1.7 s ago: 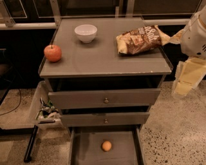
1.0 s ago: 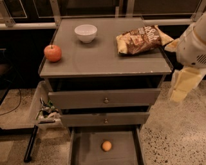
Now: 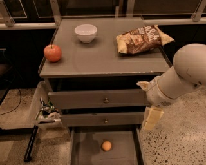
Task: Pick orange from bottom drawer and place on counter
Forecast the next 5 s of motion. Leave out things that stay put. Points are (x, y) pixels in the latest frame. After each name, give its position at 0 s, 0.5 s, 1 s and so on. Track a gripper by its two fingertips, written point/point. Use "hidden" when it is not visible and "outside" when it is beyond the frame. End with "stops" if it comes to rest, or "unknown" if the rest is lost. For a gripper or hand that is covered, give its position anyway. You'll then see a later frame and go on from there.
robot gripper: (137, 83)/(146, 130) (136, 85)/(145, 132) (126, 88)/(135, 131) (120, 92)/(130, 131) (118, 95)/(130, 132) (120, 98)/(131, 135) (119, 104)/(129, 140) (117, 113)/(126, 147) (117, 121)/(124, 153) (116, 125)/(123, 157) (116, 127)/(122, 158)

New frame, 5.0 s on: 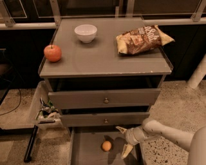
orange: (107, 146) (107, 146) (107, 146) (107, 146) (107, 146) (107, 146) (107, 146) (107, 146) (107, 146) (109, 147) (111, 148)
robot gripper: (116, 127)/(122, 158) (114, 128)/(118, 158) (112, 129)/(113, 158) (110, 130)/(110, 158) (108, 131)/(108, 158) (106, 133)/(107, 157) (104, 136)/(105, 157) (103, 140)/(104, 152) (103, 140)/(104, 152) (105, 141)/(106, 153) (108, 142)/(109, 155)

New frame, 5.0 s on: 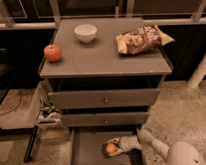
orange: (111, 148) (118, 146) (122, 144) (125, 141) (129, 138) (136, 136) (143, 129) (146, 123) (145, 122) (138, 115) (135, 105)
robot gripper: (108, 142)/(109, 155) (114, 140)/(115, 153) (118, 137)/(119, 151) (121, 135)/(122, 149) (125, 131)/(126, 146) (131, 128)/(133, 144) (137, 121)/(139, 138) (139, 115)/(142, 133) (138, 114)/(141, 132) (131, 107)/(134, 126) (128, 97)/(132, 116)

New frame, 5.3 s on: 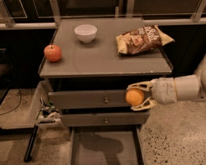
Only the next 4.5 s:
orange: (135, 97) (128, 79) (125, 73) (118, 57) (113, 48) (110, 43) (108, 43) (109, 46) stops
robot gripper: (127, 88)/(131, 108) (120, 70)/(124, 91) (117, 64)/(121, 85) (111, 48)/(114, 69) (107, 39)/(109, 59) (104, 34)/(105, 52) (102, 35)/(103, 52) (104, 39)/(105, 55) (104, 41)/(106, 56) (104, 41)/(106, 56)

